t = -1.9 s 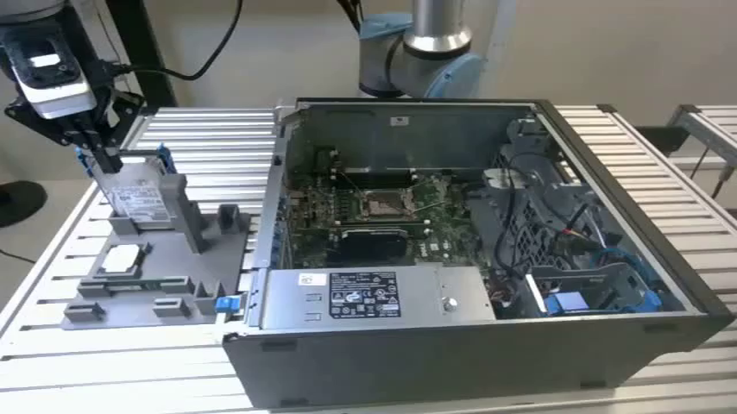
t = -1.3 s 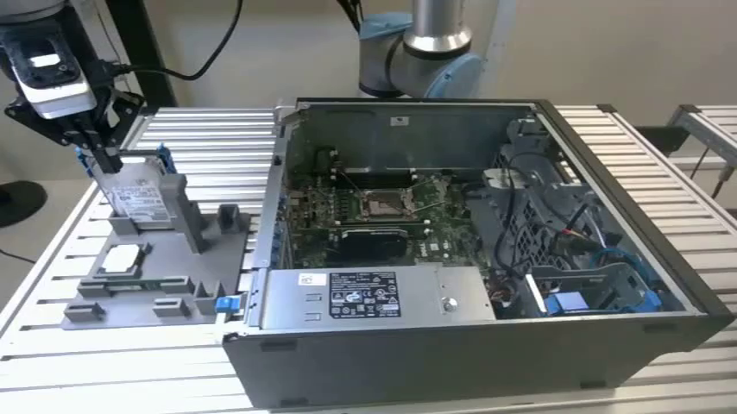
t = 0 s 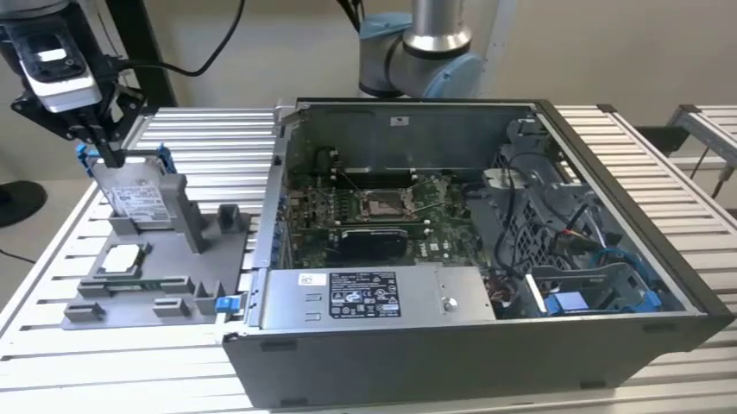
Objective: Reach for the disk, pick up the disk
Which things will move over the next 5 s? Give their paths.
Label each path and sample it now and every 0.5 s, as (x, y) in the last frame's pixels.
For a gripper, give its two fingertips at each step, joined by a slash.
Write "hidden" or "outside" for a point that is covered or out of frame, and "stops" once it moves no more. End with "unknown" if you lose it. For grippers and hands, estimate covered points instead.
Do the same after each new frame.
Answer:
gripper: (123, 166)/(123, 166) (128, 156)/(128, 156) (127, 149)/(127, 149) (116, 147)/(116, 147) (107, 144)/(107, 144) (98, 143)/(98, 143) stops

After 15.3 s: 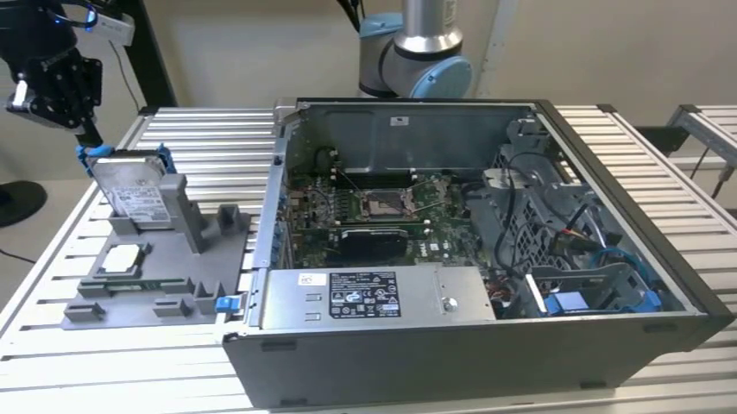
gripper: (93, 146)/(93, 146) (106, 119)/(70, 159) (106, 119)/(69, 159) (106, 119)/(69, 159) (106, 120)/(70, 160) (110, 123)/(76, 164) (113, 127)/(80, 168) (115, 133)/(83, 174) (116, 137)/(87, 179) (119, 142)/(91, 184) (123, 148)/(97, 189)

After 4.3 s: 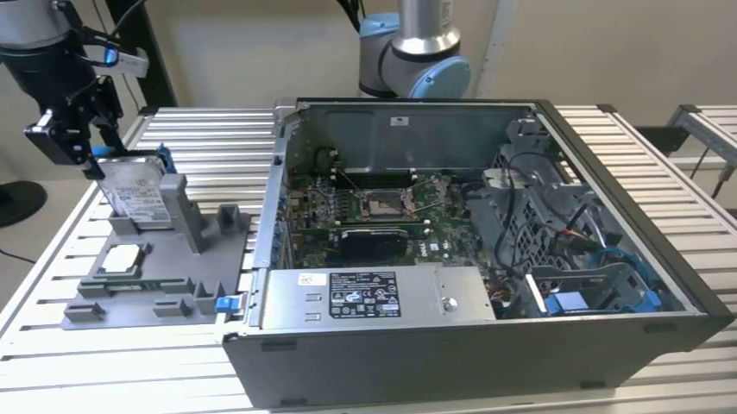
gripper: (118, 140)/(90, 182) (121, 146)/(94, 187) (125, 151)/(100, 192) (128, 156)/(104, 197) (130, 159)/(106, 201) (130, 160)/(106, 201) (123, 186)/(123, 186) stops

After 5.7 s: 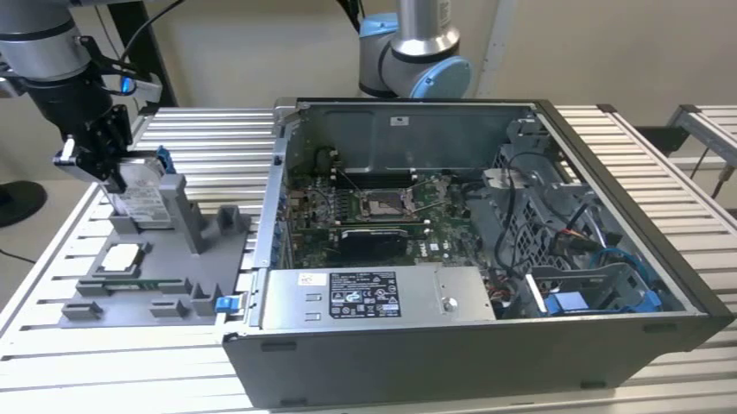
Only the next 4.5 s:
hard disk in blue caddy: (136, 189) (136, 189) (136, 189) (135, 188) (134, 186) (132, 182) (131, 179) (129, 177) stops
gripper: (123, 186)/(123, 186) (123, 186)/(123, 186) (123, 186)/(123, 186) (123, 185)/(123, 185) (121, 183)/(121, 183) (120, 180)/(120, 180) (118, 177)/(118, 177) (116, 174)/(116, 174) stops

